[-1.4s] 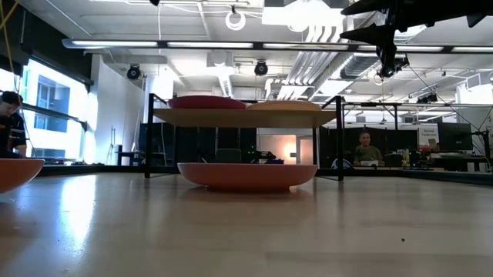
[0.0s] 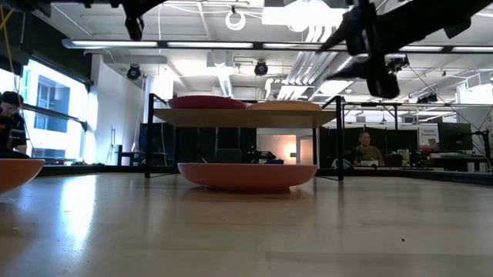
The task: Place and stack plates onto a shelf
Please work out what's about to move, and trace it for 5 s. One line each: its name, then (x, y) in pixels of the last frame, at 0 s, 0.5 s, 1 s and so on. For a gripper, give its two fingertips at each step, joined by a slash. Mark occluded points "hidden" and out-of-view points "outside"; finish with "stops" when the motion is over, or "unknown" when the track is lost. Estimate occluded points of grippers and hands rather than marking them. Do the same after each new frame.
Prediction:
salmon pink plate: (247, 176) (254, 169) (260, 161) (267, 154) (320, 44) (315, 8) (303, 36) (293, 76) (286, 100) stops
robot's right gripper: (316, 55)/(324, 77) (303, 141)/(322, 152) (302, 173)/(320, 180) (315, 145)/(316, 145) (338, 72)/(338, 72) (347, 27)/(347, 27) (312, 65)/(312, 65) (311, 93)/(311, 93) (313, 98)/(314, 98) (316, 90)/(325, 97) (328, 53)/(335, 63)

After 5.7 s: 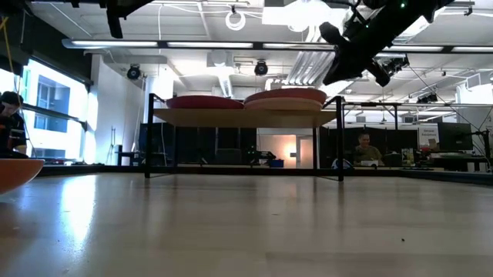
orange plate: (9, 175) (9, 175) (9, 175) (9, 175) (9, 175) (9, 175) (8, 175) (7, 175) (6, 175) (81, 131) (155, 87)
robot's left gripper: outside outside outside outside outside (91, 46)/(73, 29) outside outside outside outside (170, 9)/(170, 9)
robot's right gripper: (324, 83)/(324, 83) (320, 94)/(320, 94) (310, 33)/(310, 33) outside outside outside (322, 13)/(322, 13) (323, 18)/(323, 18) (324, 19)/(324, 19) (324, 19)/(324, 19) (320, 25)/(320, 25)

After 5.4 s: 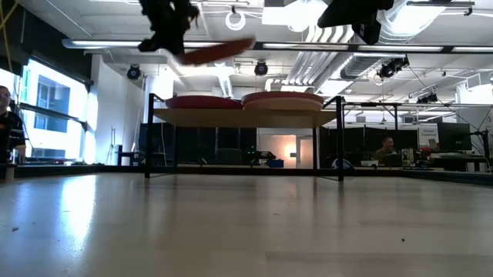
orange plate: (215, 52) (208, 82) (204, 99) stops
robot's left gripper: (184, 60)/(184, 60) (174, 94)/(174, 94) (179, 95)/(182, 94) (176, 74)/(183, 69) outside outside stops
robot's right gripper: (320, 25)/(320, 25) (319, 27)/(319, 27) (318, 30)/(318, 30) (314, 24)/(314, 24) (296, 0)/(296, 0) outside/(295, 3) outside/(295, 4) outside/(295, 4) outside/(295, 4) (362, 6)/(362, 25) outside

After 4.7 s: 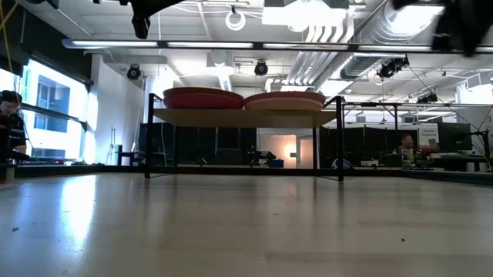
dark green plate: hidden hidden hidden hidden hidden hidden (422, 19) (360, 1) (312, 1) (280, 48) (283, 77)
robot's right gripper: (471, 33)/(463, 53) outside outside outside outside outside (481, 55)/(481, 55) (371, 12)/(371, 12) (323, 15)/(323, 15) (309, 49)/(309, 49) (314, 84)/(314, 84)

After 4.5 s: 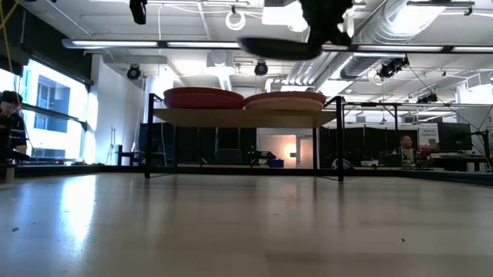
dark green plate: (280, 48) (283, 77) (284, 95) stops
robot's right gripper: (309, 49)/(309, 49) (314, 84)/(314, 84) (313, 93)/(313, 93) (310, 89)/(317, 94) (320, 82)/(332, 90) (329, 47)/(338, 58) outside/(336, 22) outside outside stops

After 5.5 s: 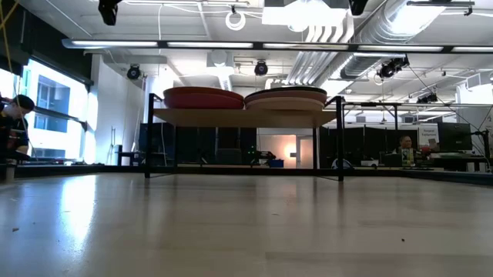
robot's left gripper: outside outside outside (129, 14)/outside (133, 42)/(128, 26) (134, 71)/(131, 58) (133, 68)/(132, 65) stops
robot's right gripper: outside outside outside outside outside outside outside (381, 3)/(380, 5) (382, 37)/(382, 37) (374, 88)/(374, 88) (379, 112)/(379, 112)

